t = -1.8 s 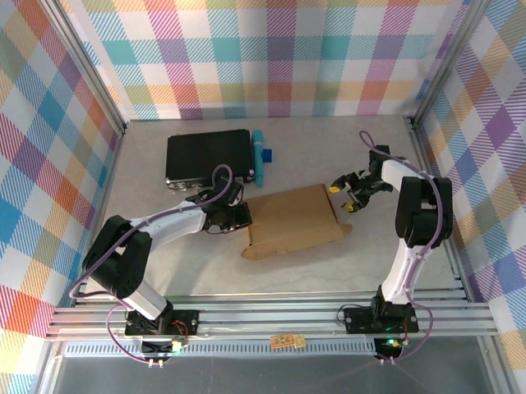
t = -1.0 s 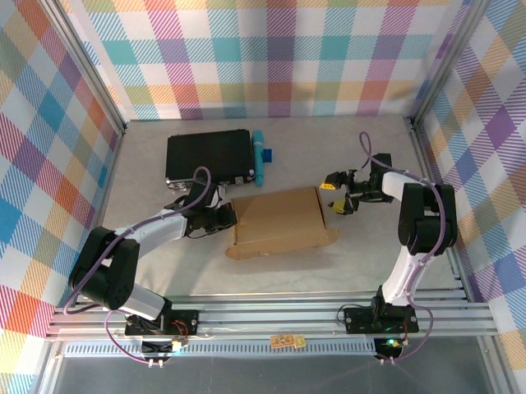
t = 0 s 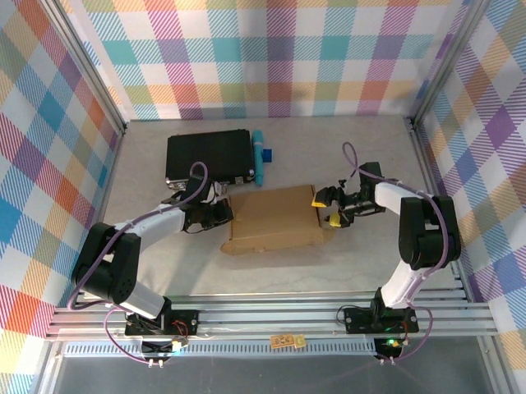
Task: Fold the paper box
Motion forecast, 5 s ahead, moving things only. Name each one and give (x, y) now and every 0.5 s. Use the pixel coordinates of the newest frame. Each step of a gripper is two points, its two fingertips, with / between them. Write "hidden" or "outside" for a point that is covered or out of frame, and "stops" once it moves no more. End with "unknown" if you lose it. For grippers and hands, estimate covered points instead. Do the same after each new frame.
brown cardboard box: (275, 220) (270, 218) (266, 216) (263, 214) (260, 212) (258, 210) (256, 207) (255, 205) (261, 198) (274, 188) (278, 189)
robot's left gripper: (230, 218)/(230, 218) (224, 214)/(224, 214) (222, 214)/(222, 214) (219, 214)/(219, 214) (217, 212)/(217, 212) (213, 215)/(213, 215) (212, 215)/(212, 215) (211, 213)/(211, 213) (193, 189)/(207, 174) (204, 207)/(212, 185) (219, 209)/(222, 185)
robot's right gripper: (313, 205)/(324, 219) (298, 212)/(310, 225) (301, 212)/(313, 225) (298, 210)/(306, 222) (296, 205)/(305, 216) (298, 202)/(307, 216) (289, 195)/(296, 209) (281, 197)/(287, 208) (290, 189)/(294, 201) (308, 179)/(311, 194) (310, 179)/(313, 195)

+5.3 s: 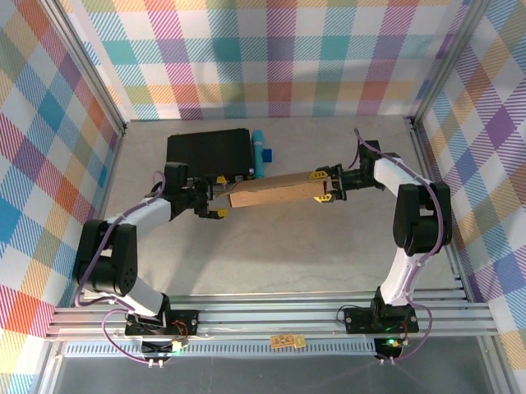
brown cardboard box: (278, 190) (277, 190) (276, 193) (269, 197) (257, 203) (251, 204) stops
robot's left gripper: (227, 208)/(226, 184) (240, 208)/(238, 184) (242, 203)/(240, 189) (231, 213)/(230, 198) (216, 222)/(215, 209) (209, 220)/(210, 208) stops
robot's right gripper: (310, 179)/(313, 195) (310, 180)/(312, 195) (310, 178)/(313, 197) (321, 168)/(328, 190) (322, 167)/(333, 171) (304, 176)/(317, 165) (297, 175)/(304, 168) (298, 179)/(301, 177) (297, 179)/(298, 178) stops

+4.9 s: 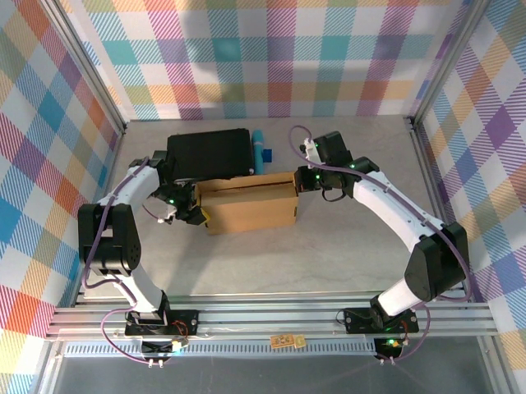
robot's left gripper: (208, 219)/(207, 208) (208, 219)/(207, 208) (208, 219)/(208, 207) (192, 223)/(194, 194) (169, 201)/(181, 189) (187, 186)/(200, 184) (184, 195)/(198, 195) (189, 197)/(201, 199) (194, 197)/(199, 197) (201, 193)/(201, 193) (202, 194)/(202, 194)

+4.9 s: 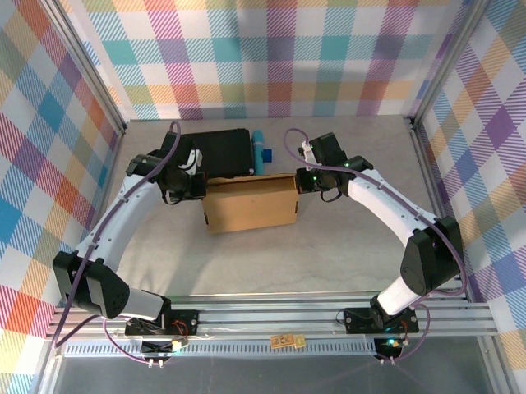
brown cardboard box: (250, 203) (252, 206) (252, 208) (251, 208) (251, 208) (252, 209) (253, 210) (253, 210) (254, 211) (254, 211) (258, 213)
robot's left gripper: (202, 193)/(202, 193) (203, 201)/(203, 201) (199, 204)/(207, 203) (190, 205)/(205, 188) (206, 210)/(207, 186) (210, 213)/(210, 193) (211, 214)/(210, 201) (211, 215)/(211, 205) (212, 215)/(211, 207) stops
robot's right gripper: (297, 184)/(298, 183) (297, 184)/(298, 184) (297, 184)/(297, 184) (297, 184)/(297, 184) (297, 185)/(297, 184) (297, 185)/(298, 185) (297, 188)/(298, 188) (294, 196)/(304, 193) (301, 180)/(315, 186) (299, 192)/(306, 198) (302, 197)/(303, 198)

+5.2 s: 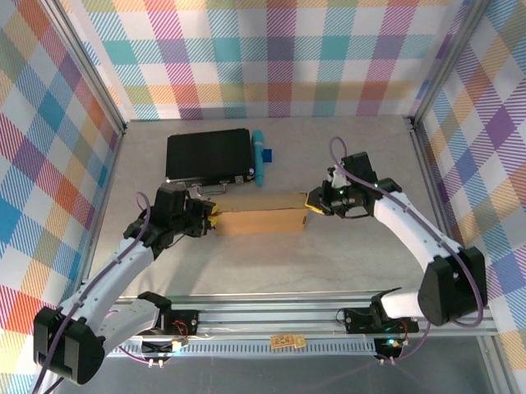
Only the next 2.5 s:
brown cardboard box: (261, 213) (270, 206) (274, 203) stops
teal toy microphone: (258, 158) (257, 144) (257, 139) stops
robot's left gripper: (217, 216)/(217, 210) (221, 264)/(225, 254) (195, 213)/(215, 189) (138, 223)/(169, 212) (155, 201)/(183, 194) (161, 198)/(188, 192)
robot's right gripper: (306, 204)/(309, 206) (319, 245)/(324, 247) (334, 193)/(363, 201) (358, 213)/(389, 213) (343, 194)/(371, 192) (345, 191)/(372, 190)

